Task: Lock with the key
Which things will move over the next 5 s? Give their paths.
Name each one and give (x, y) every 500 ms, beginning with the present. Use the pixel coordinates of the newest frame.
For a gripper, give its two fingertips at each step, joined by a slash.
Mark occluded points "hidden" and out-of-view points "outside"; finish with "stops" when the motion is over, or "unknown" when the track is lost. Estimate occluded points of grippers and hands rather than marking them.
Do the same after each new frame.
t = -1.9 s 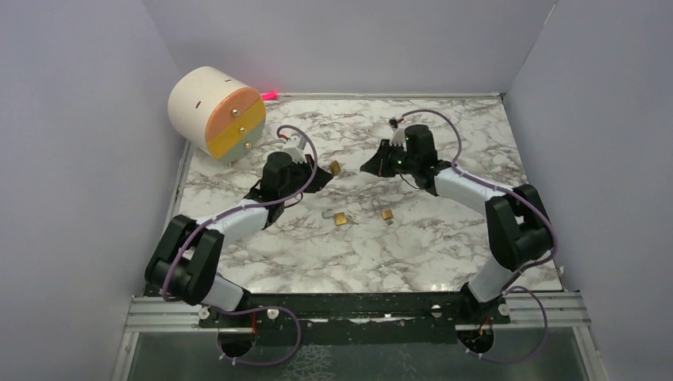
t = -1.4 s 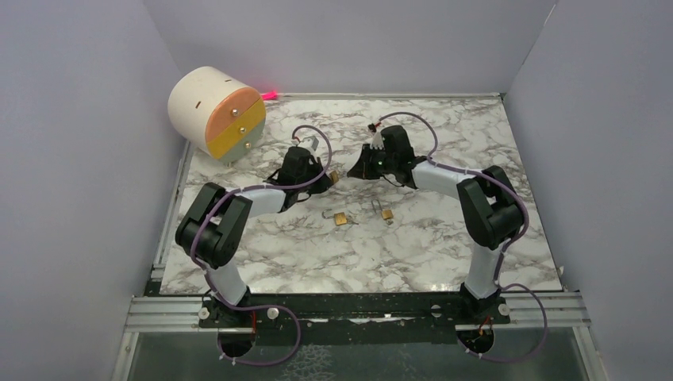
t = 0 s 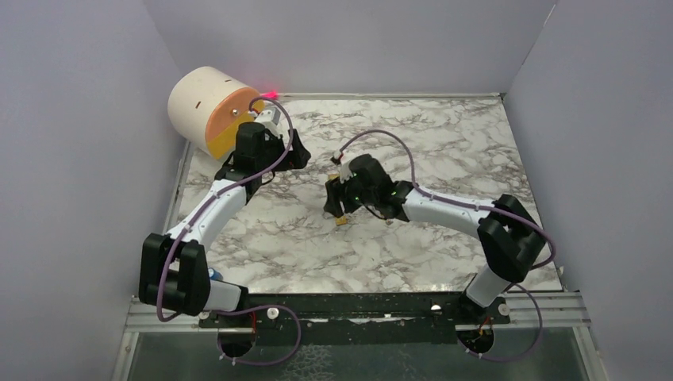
brass padlock: (338, 218) hidden hidden hidden hidden (335, 195) (340, 201) (342, 204) (343, 202) (348, 197) (349, 196)
robot's left gripper: (285, 155)/(309, 154) (273, 159)/(299, 158) (269, 160)/(295, 159) (267, 155)/(293, 152) (291, 166)/(311, 171) (312, 174)/(318, 198) (328, 195)/(330, 210) (332, 206)/(333, 214) (336, 207)/(336, 207) (336, 213)/(336, 213) (324, 178)/(333, 201)
robot's right gripper: (327, 206)/(341, 197) (334, 215)/(348, 206) (332, 218)/(344, 209) (333, 219)/(341, 213) (328, 216)/(336, 210) (331, 192)/(339, 188) (333, 204)/(339, 199) (338, 200)/(343, 196) (336, 200)/(341, 197) (343, 192)/(348, 190) (344, 192)/(348, 190)

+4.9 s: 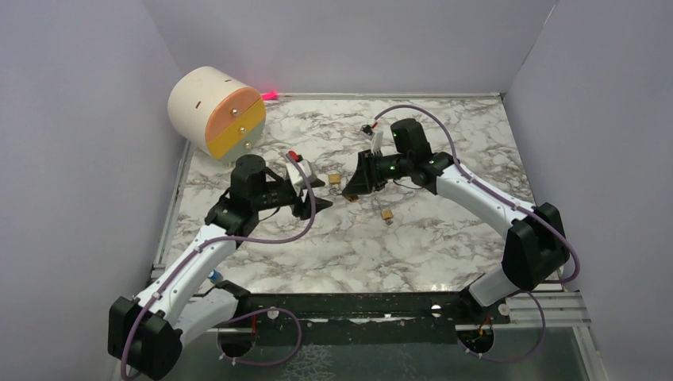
brass padlock: (349, 196) (349, 196) (349, 196) (349, 195) (351, 191) (346, 182) stops
robot's left gripper: (327, 185)/(334, 203) (333, 179)/(343, 208) (340, 192)/(342, 197) (343, 194)/(343, 194) (346, 190)/(346, 190) (343, 182)/(343, 182) (340, 176)/(340, 176) (341, 176)/(341, 176) (342, 176)/(342, 176) (342, 177)/(342, 177) (338, 171)/(344, 186)
robot's right gripper: (344, 192)/(348, 190) (343, 192)/(347, 190) (343, 192)/(347, 189) (343, 191)/(347, 188) (350, 173)/(366, 165) (358, 177)/(365, 163) (358, 182)/(352, 173) (357, 176)/(352, 173) (352, 175)/(348, 173) (347, 176)/(346, 176) (347, 176)/(347, 176)

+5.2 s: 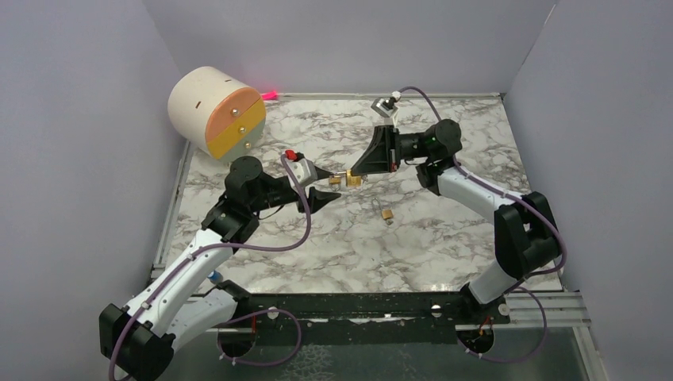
brass padlock: (350, 179) (353, 178) (355, 180) (357, 181) (357, 181) (360, 173) (358, 171) (356, 168) stops
robot's left gripper: (335, 176)/(342, 194) (337, 174)/(343, 192) (331, 163)/(340, 181) (348, 182)/(349, 188) (348, 184)/(348, 184) (353, 177)/(353, 177) (352, 175)/(352, 175) (351, 173)/(351, 173) (349, 168)/(349, 168) (349, 167)/(349, 167) (343, 161)/(346, 170)
robot's right gripper: (351, 170)/(351, 170) (355, 170)/(355, 170) (356, 173)/(356, 172) (357, 174)/(356, 174) (357, 173)/(356, 173) (362, 164)/(362, 164) (360, 162)/(360, 161) (359, 163)/(358, 155) (359, 164)/(358, 156) stops

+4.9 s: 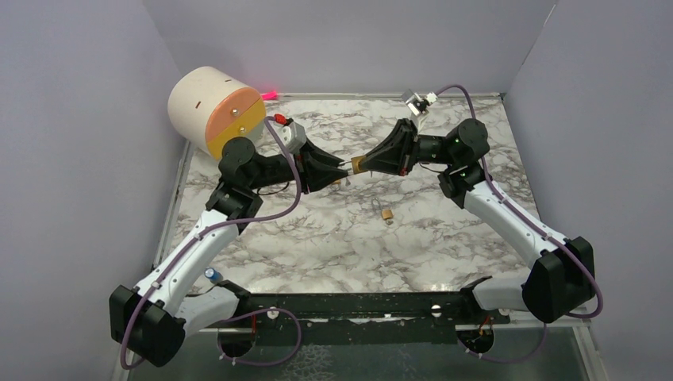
robot's left gripper: (346, 162)/(348, 171) (337, 160)/(339, 169) (340, 163)/(342, 173) (343, 171)/(343, 171) (344, 176)/(344, 176) (349, 177)/(349, 177) (351, 177)/(351, 177) (344, 169)/(344, 169) (337, 167)/(337, 167) stops

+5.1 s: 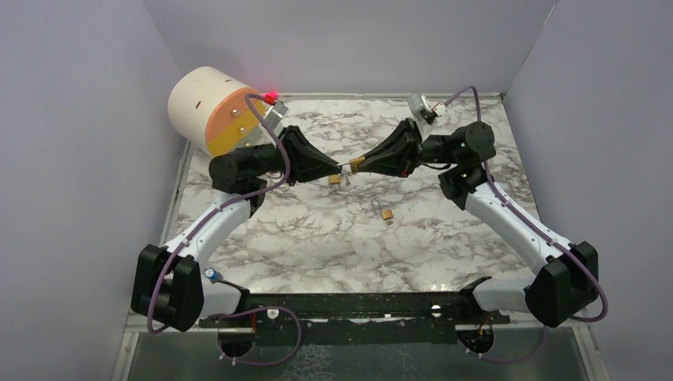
brass padlock: (353, 165) (353, 164) (350, 163) (351, 157) (356, 153) (360, 152) (355, 148) stops
small silver keys on ring: (370, 173) (370, 172) hidden hidden hidden hidden (369, 150) (366, 150) stops
robot's left gripper: (340, 166)/(340, 166) (340, 165)/(340, 165) (339, 163)/(339, 163) (345, 158)/(345, 158) (348, 145)/(348, 145) (357, 149)/(357, 149) (345, 139)/(345, 139) stops
robot's right gripper: (359, 162)/(358, 160) (356, 162)/(356, 160) (351, 163)/(351, 162) (351, 160)/(351, 158) (352, 147)/(352, 145) (371, 149)/(373, 133) (383, 152)/(384, 137) (375, 156)/(375, 142) (365, 154)/(364, 145) stops

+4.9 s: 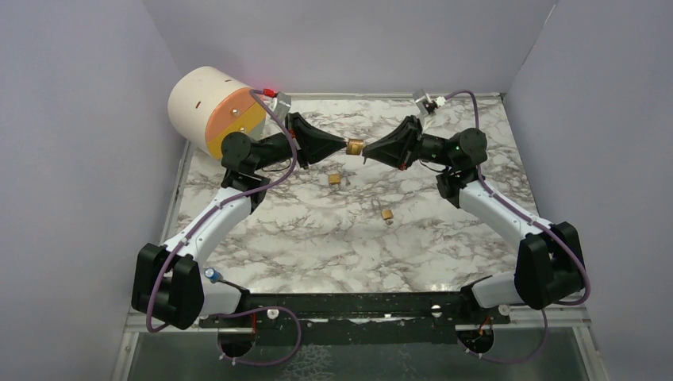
brass padlock: (352, 146) (351, 147) (348, 148) (325, 140) (323, 139) (327, 141) (327, 141) (326, 143) (325, 143) (322, 145) (331, 154)
small silver keys on ring: (365, 155) (364, 156) (362, 158) (340, 141) (338, 143) (341, 146) (339, 146) (339, 149) (357, 139) (370, 139) (366, 147)
robot's left gripper: (345, 140)/(345, 140) (343, 140)/(343, 140) (338, 141)/(338, 141) (319, 135)/(319, 135) (315, 134)/(315, 134) (320, 137)/(320, 137) (320, 136)/(320, 136) (320, 136)/(320, 136) (319, 137)/(319, 137) (315, 138)/(315, 138) (322, 158)/(322, 158)
robot's right gripper: (362, 150)/(362, 150) (362, 150)/(362, 150) (361, 153)/(361, 152) (369, 153)/(369, 153) (366, 158)/(366, 145) (347, 146)/(351, 135) (336, 141)/(339, 137) (336, 144)/(336, 144) (358, 136)/(359, 135) (373, 134)/(373, 134) (357, 157)/(357, 156)

